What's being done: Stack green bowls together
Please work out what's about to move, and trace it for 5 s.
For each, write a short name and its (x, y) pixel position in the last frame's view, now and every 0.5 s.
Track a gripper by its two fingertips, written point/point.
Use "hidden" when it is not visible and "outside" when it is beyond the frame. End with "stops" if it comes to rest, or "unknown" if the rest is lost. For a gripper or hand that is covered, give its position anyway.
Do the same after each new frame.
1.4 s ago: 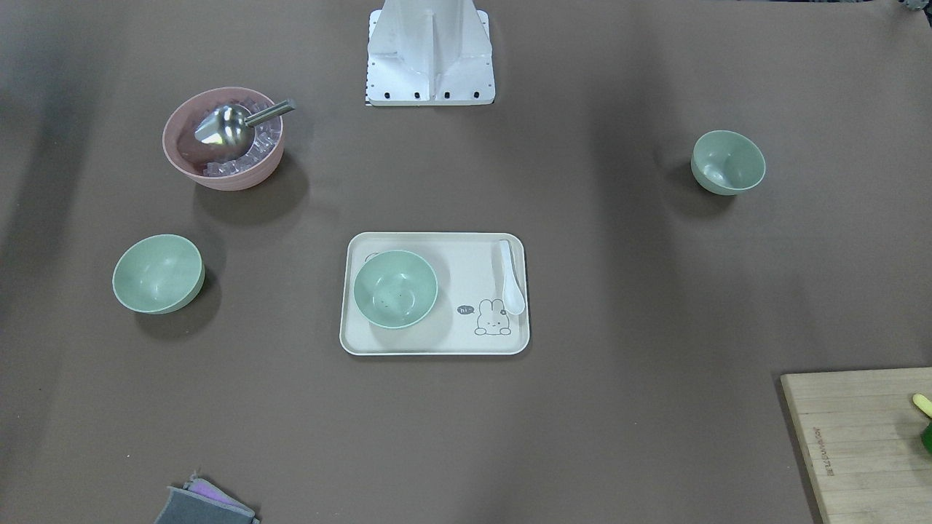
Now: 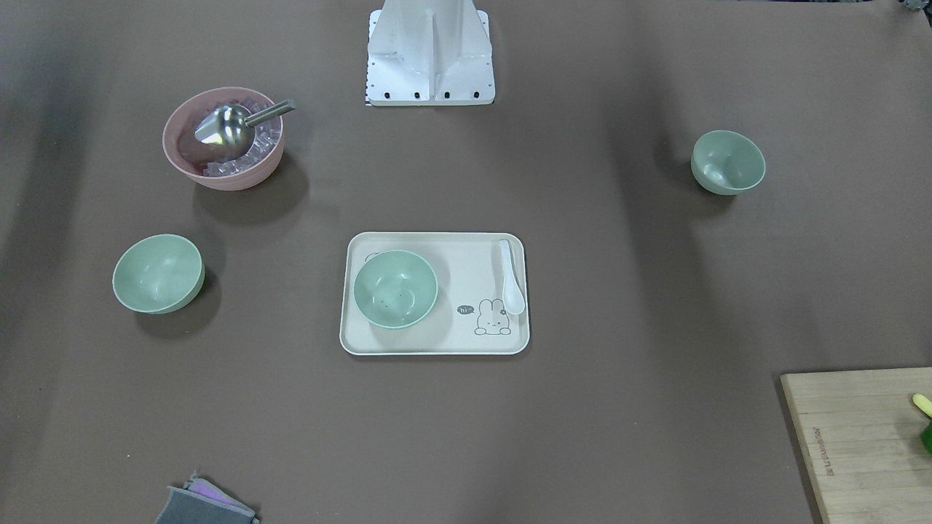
green bowl: (728, 162) (728, 162) (728, 162) (728, 162) (728, 162) (728, 162) (728, 162) (727, 162) (725, 162) (714, 158) (701, 153)
robot's left gripper: outside outside (911, 161)/(867, 149) (873, 164)/(827, 157) (823, 161)/(778, 154) (813, 166)/(767, 160) (798, 168)/(756, 162) (781, 169)/(747, 162) (766, 168)/(752, 165) (757, 166)/(756, 166) (736, 162)/(734, 162)

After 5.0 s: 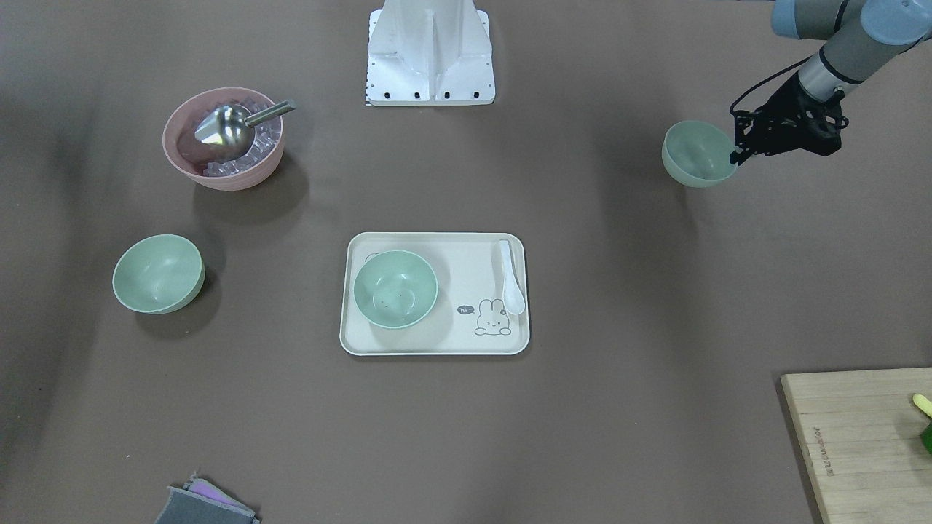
green bowl: (700, 153) (613, 172) (526, 191) (439, 210) (400, 250) (393, 265) (389, 278) (389, 281) stops
robot's left gripper: (734, 163)/(732, 163) (683, 183)/(681, 182) (579, 181)/(576, 181) (487, 205)/(485, 205) (446, 243)/(444, 243) (431, 260)/(428, 261) (432, 267)/(429, 267) (431, 269)/(429, 269) (432, 275)/(430, 276) stops
robot's right gripper: outside outside outside stops

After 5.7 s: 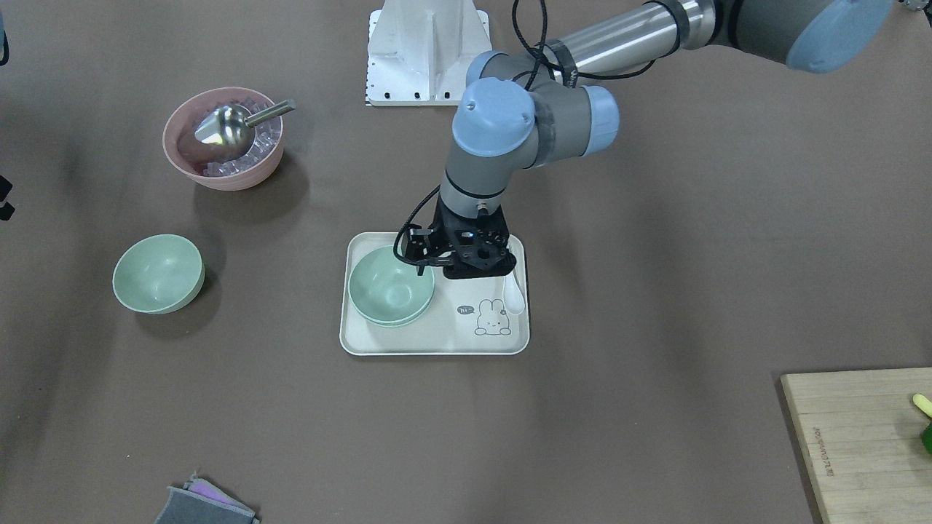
green bowl: (157, 274) (157, 274) (157, 274) (157, 273) (155, 273) (166, 272) (198, 271) (246, 271) (313, 271) (376, 272) (382, 275)
robot's left gripper: (471, 269)/(424, 272) (619, 233)/(567, 225) (801, 212)/(749, 195) (859, 203)/(806, 184) (861, 202)/(808, 183) (862, 202)/(809, 183) (866, 201)/(812, 183) outside/(880, 176) outside stops
robot's right gripper: (11, 216)/outside (59, 233)/outside (115, 253)/(58, 250) (153, 264)/(101, 263) (134, 263)/(112, 263) (125, 263)/(122, 263) (146, 264)/(143, 264) (198, 268)/(195, 268) (284, 263)/(281, 262) (341, 259)/(339, 258) (362, 267)/(360, 266)

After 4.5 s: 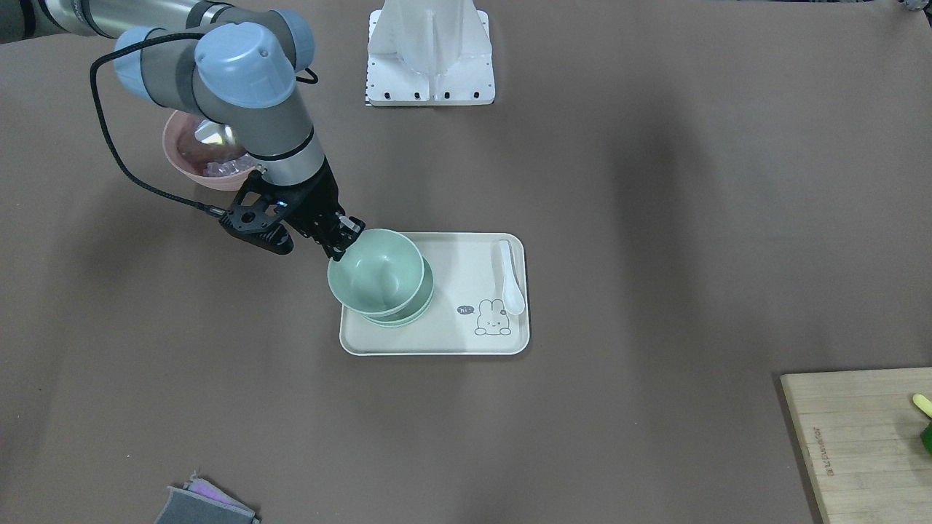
robot's right gripper: (340, 259)/(338, 258) (362, 266)/(360, 266) (360, 268)/(358, 267) (358, 268)/(356, 267) (359, 267)/(357, 266) (366, 275)/(341, 267) (344, 281)/(291, 269) (228, 293)/(168, 291) outside outside outside

